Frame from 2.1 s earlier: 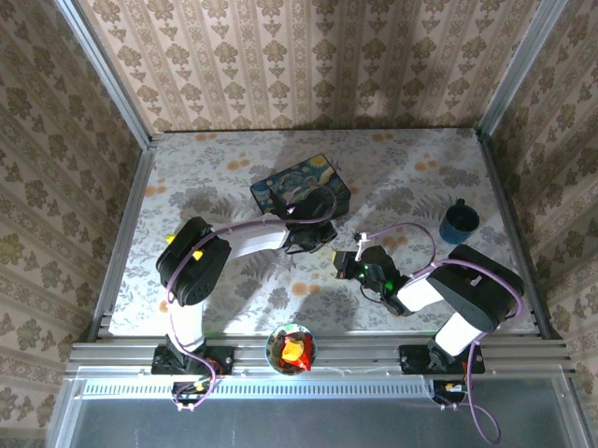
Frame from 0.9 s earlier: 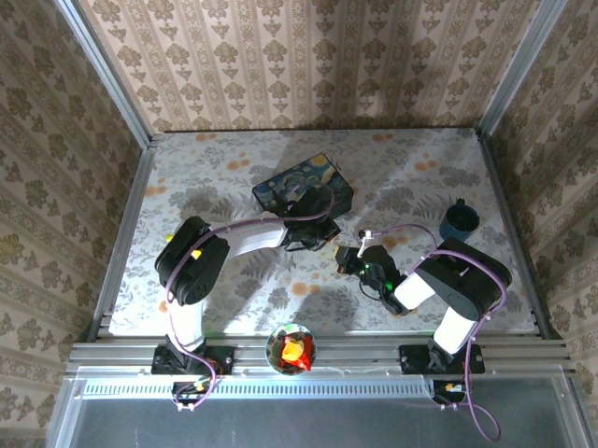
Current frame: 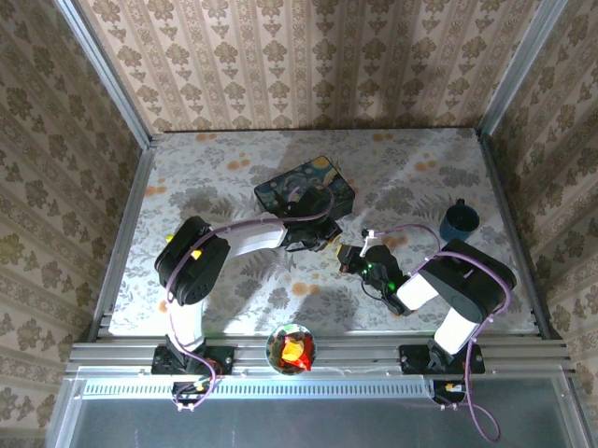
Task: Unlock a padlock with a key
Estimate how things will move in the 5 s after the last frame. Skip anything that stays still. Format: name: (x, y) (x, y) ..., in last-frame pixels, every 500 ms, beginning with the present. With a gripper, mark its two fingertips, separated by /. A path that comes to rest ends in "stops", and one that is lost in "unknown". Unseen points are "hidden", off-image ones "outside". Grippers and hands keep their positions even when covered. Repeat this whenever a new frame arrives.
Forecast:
brass padlock: (338, 247) (339, 245) (341, 243) (340, 241) (347, 239) (352, 240) (356, 243) (361, 246) (361, 246) (360, 246) (356, 250)
left gripper: (341, 231)/(335, 236) (341, 229)/(335, 236) (342, 227)/(335, 235) (345, 230)/(331, 242) (345, 222)/(334, 231) (345, 216)/(336, 225) (345, 214)/(336, 222) (345, 211)/(336, 219) (343, 213)/(335, 222) (341, 216)/(334, 226) (339, 221)/(333, 230)
right gripper: (338, 255)/(343, 245) (339, 253)/(343, 244) (341, 251)/(345, 241) (343, 248)/(348, 239) (348, 246)/(353, 237) (352, 247)/(357, 238) (356, 250)/(361, 240) (360, 252)/(364, 243) (360, 253)/(364, 244) (358, 253)/(363, 244) (355, 256)/(359, 247)

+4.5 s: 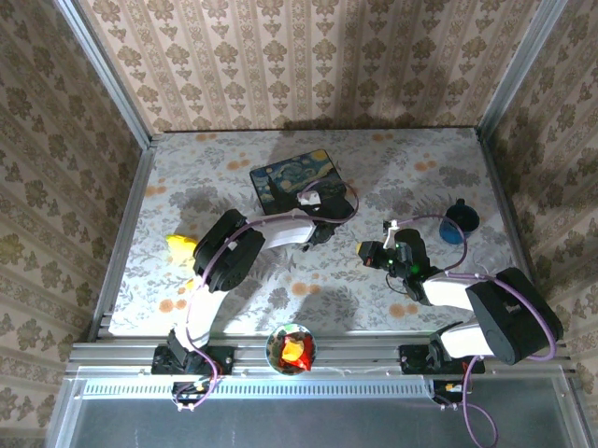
brass padlock: (360, 246) (355, 250) (351, 253) (345, 252) (337, 249) (337, 247) (337, 245) (338, 245) (338, 244) (336, 240) (336, 237)
left gripper: (341, 217)/(334, 227) (338, 222)/(333, 230) (336, 227)/(333, 234) (337, 228)/(333, 234) (338, 228)/(334, 234) (339, 226)/(335, 232) stops
right gripper: (358, 253)/(363, 244) (354, 257)/(358, 247) (351, 261)/(354, 250) (345, 259)/(348, 249) (337, 257)/(341, 247) (336, 254)/(341, 245) (336, 253)/(341, 244) (337, 251)/(342, 242) (337, 250)/(342, 241) (336, 247)/(340, 238) (336, 244)/(340, 235)

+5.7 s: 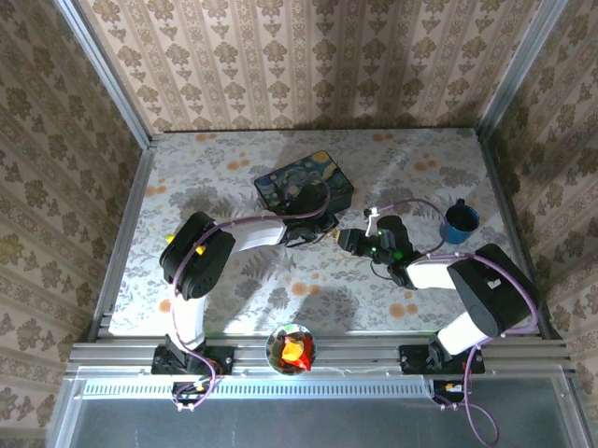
brass padlock: (336, 233) (335, 235) (334, 233) (333, 231) (333, 230) (333, 228) (331, 229) (329, 230) (329, 229) (330, 226) (332, 220)
left gripper: (337, 221)/(333, 228) (337, 221)/(332, 228) (337, 221)/(332, 228) (335, 220)/(330, 227) (332, 218)/(329, 227) (330, 217)/(327, 227) (329, 217)/(326, 226) (328, 217)/(325, 226) (328, 217)/(325, 225) (330, 215)/(327, 223) (327, 208)/(324, 215)
right gripper: (337, 241)/(341, 231) (336, 242)/(339, 233) (334, 239)/(337, 230) (333, 238)/(337, 228) (332, 236)/(336, 227) (331, 235)/(335, 226) (329, 236)/(333, 228) (326, 237)/(331, 229) (327, 237)/(331, 229) (330, 235)/(333, 225) (332, 229)/(336, 219)

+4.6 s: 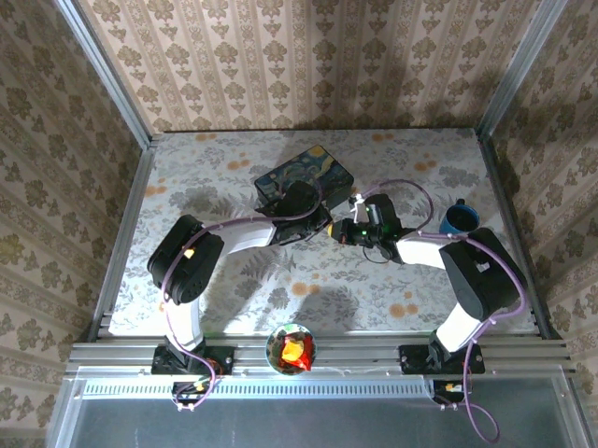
brass padlock: (331, 226) (333, 218) (334, 210) (335, 202) (336, 196) (339, 193) (341, 189) (352, 201) (369, 229) (374, 239) (376, 238)
left gripper: (330, 215)/(327, 222) (326, 206)/(323, 214) (323, 197)/(318, 205) (318, 192)/(313, 201) (314, 193)/(308, 203) (311, 194)/(306, 203) (309, 194)/(304, 203) (300, 193)/(295, 203) (275, 189)/(274, 203) (257, 186)/(261, 202) (258, 188)/(261, 200)
right gripper: (331, 234)/(334, 224) (333, 228)/(336, 218) (334, 221)/(339, 213) (335, 214)/(341, 206) (334, 207)/(341, 200) (335, 203)/(343, 196) (337, 199)/(345, 193) (345, 212)/(354, 203) (356, 240)/(364, 228) (347, 232)/(354, 218) (329, 190)/(334, 177)

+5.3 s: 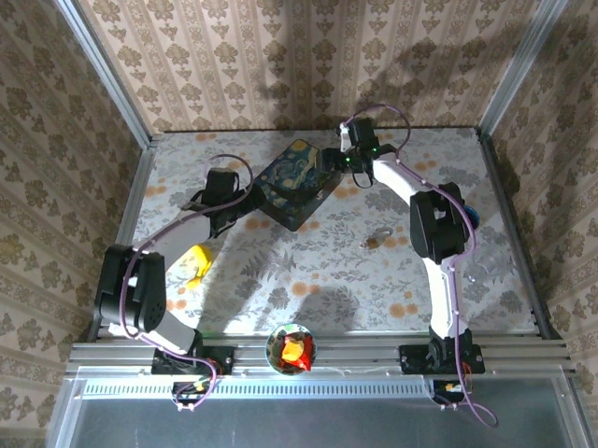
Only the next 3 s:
left gripper: (258, 189)/(262, 199) (267, 175)/(270, 185) (280, 169)/(283, 178) (232, 175)/(235, 193) (227, 188)/(229, 206) (222, 201)/(223, 219) (218, 212)/(218, 229)
right gripper: (318, 165)/(322, 152) (333, 184)/(335, 171) (329, 211)/(332, 199) (371, 222)/(375, 204) (379, 225)/(381, 207) (386, 227)/(388, 209) (392, 230)/(393, 211)

